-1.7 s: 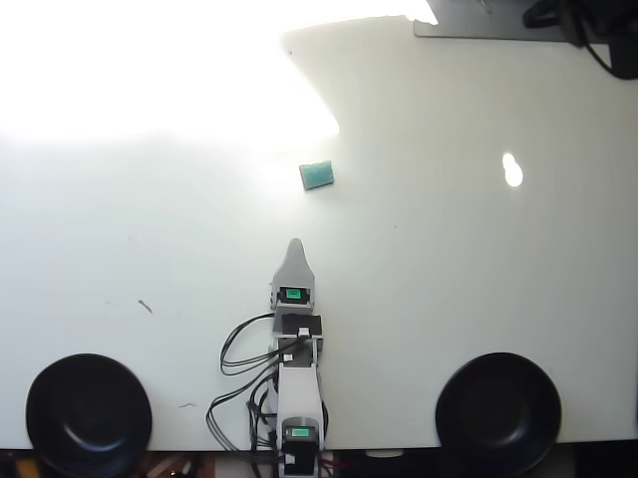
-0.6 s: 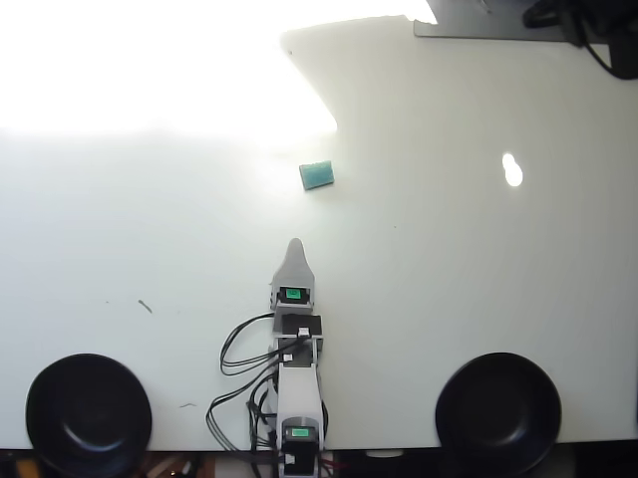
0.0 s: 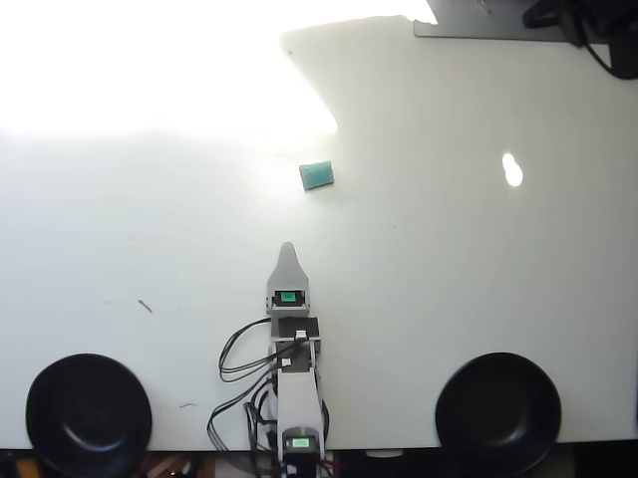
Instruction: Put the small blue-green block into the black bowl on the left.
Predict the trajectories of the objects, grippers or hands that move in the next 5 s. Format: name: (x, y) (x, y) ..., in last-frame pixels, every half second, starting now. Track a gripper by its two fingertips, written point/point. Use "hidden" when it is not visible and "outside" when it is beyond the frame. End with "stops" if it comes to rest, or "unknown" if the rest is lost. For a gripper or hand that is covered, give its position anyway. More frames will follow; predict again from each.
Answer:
small blue-green block: (317, 175) (317, 175) (317, 175) (317, 175) (317, 175) (318, 176) (308, 176) (255, 187) (178, 236) (133, 310) (91, 381)
gripper: (289, 232)/(285, 266) (279, 205)/(280, 241) (292, 174)/(290, 214) (306, 154)/(302, 197) (324, 138)/(320, 181) (329, 150)/(324, 182) (326, 156)/(324, 175) (261, 154)/(264, 171) (157, 206)/(169, 217) (89, 287)/(105, 290) (60, 389)/(76, 379)

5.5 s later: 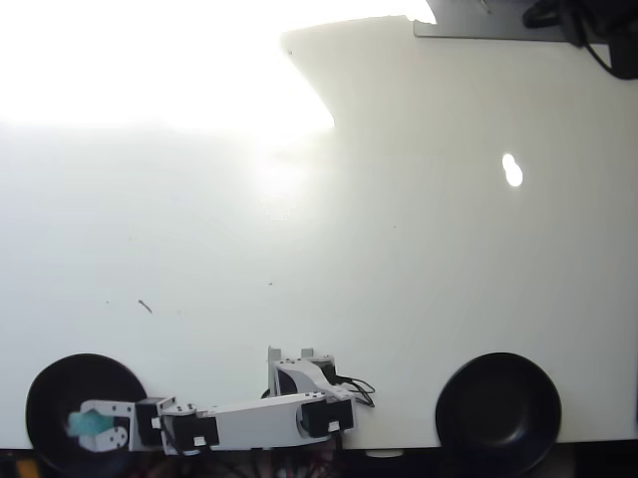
small blue-green block: (89, 423) (94, 420) (99, 416) (103, 413) stops
gripper: (60, 441)/(69, 423) (72, 457)/(77, 438) (72, 448)/(77, 429) (67, 452)/(86, 412) (67, 356)/(100, 341) (123, 257)/(152, 269) (227, 218)/(234, 247) (269, 231)/(266, 261) (281, 239)/(281, 268) (282, 239)/(282, 272) (280, 241)/(282, 274)

